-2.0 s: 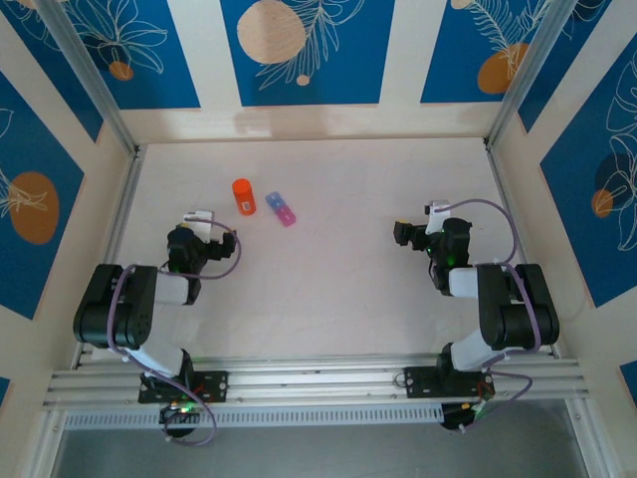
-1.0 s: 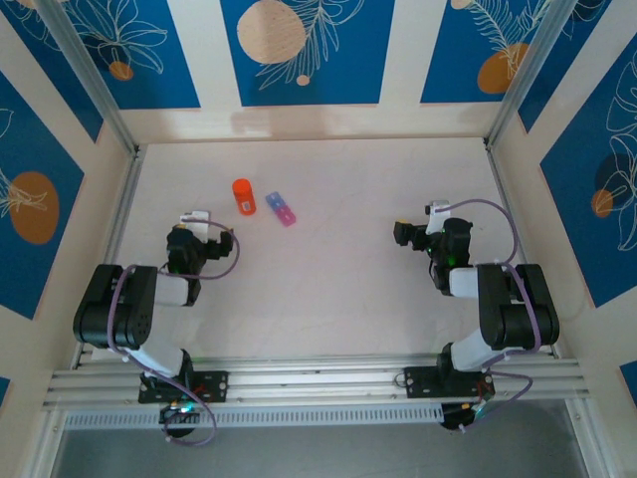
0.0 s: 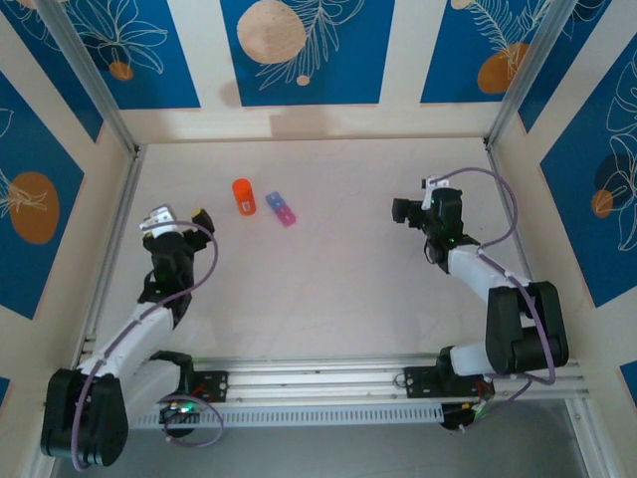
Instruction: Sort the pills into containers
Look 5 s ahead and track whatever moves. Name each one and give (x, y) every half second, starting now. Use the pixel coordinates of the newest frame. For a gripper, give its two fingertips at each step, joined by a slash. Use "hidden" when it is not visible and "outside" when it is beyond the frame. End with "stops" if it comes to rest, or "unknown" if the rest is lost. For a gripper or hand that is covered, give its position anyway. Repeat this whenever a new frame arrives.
blue and pink pill organizer: (281, 209) (281, 209) (281, 209) (281, 209) (281, 210) (281, 212) (290, 220) (315, 245) (328, 247) stops
robot's left gripper: (163, 226)/(197, 211) (168, 233)/(200, 215) (177, 237)/(207, 219) (185, 238)/(214, 221) (187, 241)/(216, 224) (189, 241)/(217, 224) (191, 242)/(219, 226) (216, 244)/(246, 233) (235, 246)/(264, 242) (239, 245)/(268, 242) (234, 235)/(264, 233)
robot's right gripper: (401, 201)/(435, 202) (331, 200)/(359, 188) (287, 214)/(305, 200) (275, 223)/(292, 208) (276, 224)/(290, 211) (280, 222)/(291, 212) (297, 231)/(303, 222) (326, 253)/(325, 242) (339, 255)/(338, 244) (341, 254)/(338, 224) (355, 213)/(373, 182)

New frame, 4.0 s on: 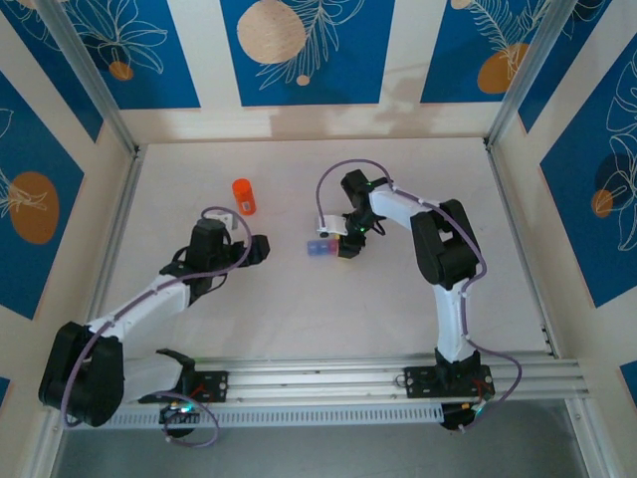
robot's left gripper: (235, 246)/(265, 242) (238, 245)/(267, 242) (234, 235)/(264, 233) (239, 226)/(269, 228) (265, 217)/(294, 230) (282, 216)/(304, 237) (292, 223)/(307, 248) (299, 230)/(309, 255) (306, 236)/(313, 261) (306, 242)/(312, 265) (307, 242)/(312, 265)
robot's right gripper: (339, 255)/(338, 244) (341, 253)/(338, 224) (355, 212)/(374, 182) (403, 168)/(436, 169) (349, 220)/(372, 222) (336, 228)/(356, 230) (336, 230)/(353, 232) (337, 236)/(352, 238) (335, 238)/(351, 240) (333, 242)/(349, 243) (334, 244)/(349, 246)

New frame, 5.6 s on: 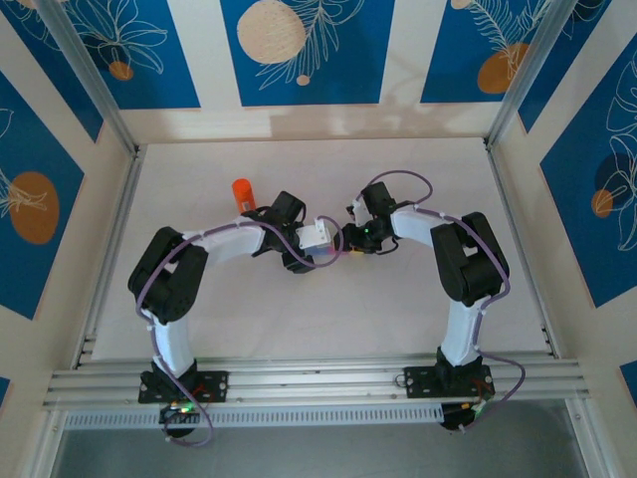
robot's left gripper: (308, 243)/(313, 265) (310, 242)/(314, 264) (308, 239)/(310, 259) (308, 236)/(310, 255) (306, 240)/(307, 254) (307, 241)/(307, 252) (306, 237)/(308, 248) (307, 221)/(311, 234) (304, 213)/(309, 226) (305, 213)/(311, 226) (307, 198)/(316, 213)
robot's right gripper: (336, 249)/(349, 250) (333, 246)/(343, 247) (333, 245)/(343, 246) (334, 245)/(343, 246) (334, 245)/(343, 246) (335, 244)/(344, 244) (336, 242)/(344, 242) (337, 241)/(346, 241) (339, 241)/(348, 241) (340, 240)/(349, 240) (341, 233)/(353, 234)

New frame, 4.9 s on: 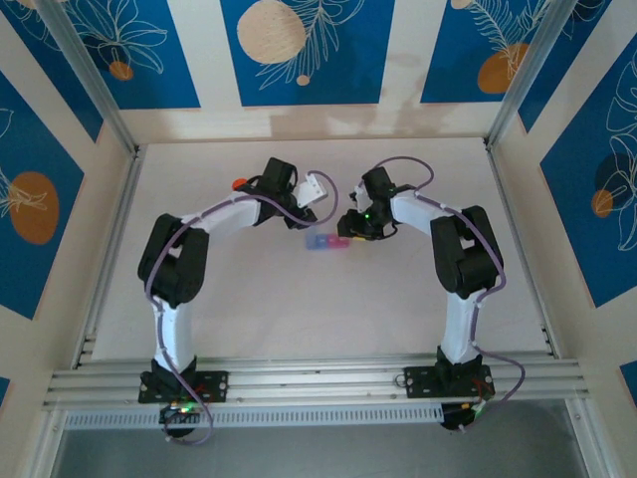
orange pill bottle: (244, 197) (244, 197) (244, 197) (244, 197) (243, 198) (243, 198) (275, 222) (320, 257) (329, 272) stops
robot's left gripper: (307, 204)/(314, 218) (287, 173)/(302, 185) (212, 179)/(243, 174) (221, 186)/(252, 179) (227, 192)/(251, 188) (233, 191)/(249, 190) (272, 198)/(285, 207) (327, 250)/(331, 266) (332, 254)/(338, 281) (310, 262)/(320, 296) (303, 257)/(315, 290)
robot's right gripper: (340, 235)/(352, 236) (345, 218)/(359, 219) (344, 225)/(363, 219) (342, 223)/(362, 216) (342, 224)/(361, 217) (342, 225)/(361, 218) (346, 219)/(367, 213) (374, 210)/(397, 209) (371, 223)/(394, 221) (338, 260)/(359, 250) (322, 267)/(342, 254)

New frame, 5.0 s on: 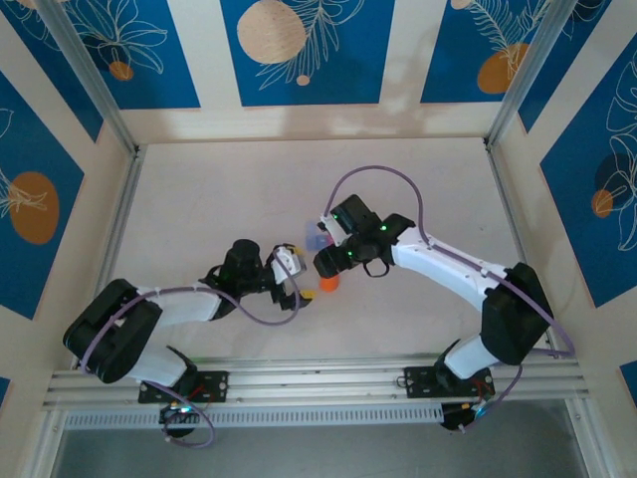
orange pill bottle: (329, 273) (329, 273) (329, 273) (328, 273) (328, 266) (328, 260) (328, 256) (328, 254) (328, 253) (329, 252) (327, 267)
robot's left gripper: (304, 257)/(315, 290) (300, 259)/(312, 292) (301, 260)/(312, 293) (302, 257)/(313, 290) (315, 242)/(328, 275) (328, 245)/(336, 272) (332, 260)/(333, 264) (330, 248)/(336, 270) (326, 243)/(335, 279) (324, 254)/(328, 292) (323, 255)/(324, 294)
robot's right gripper: (322, 267)/(342, 254) (316, 273)/(337, 260) (319, 274)/(337, 262) (322, 270)/(336, 261) (324, 250)/(338, 242) (322, 252)/(336, 245) (323, 251)/(337, 244) (327, 246)/(341, 240) (326, 246)/(340, 240) (330, 253)/(340, 240) (337, 285)/(334, 264)

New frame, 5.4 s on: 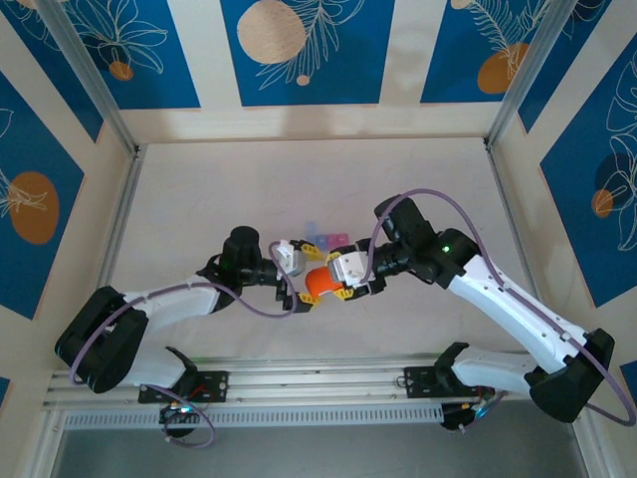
robot's left gripper: (323, 260)/(323, 297) (323, 264)/(323, 301) (332, 257)/(329, 296) (333, 262)/(329, 298) (333, 272)/(329, 296) (333, 273)/(329, 295) (333, 273)/(330, 295) (334, 265)/(329, 303) (334, 270)/(331, 297) stops

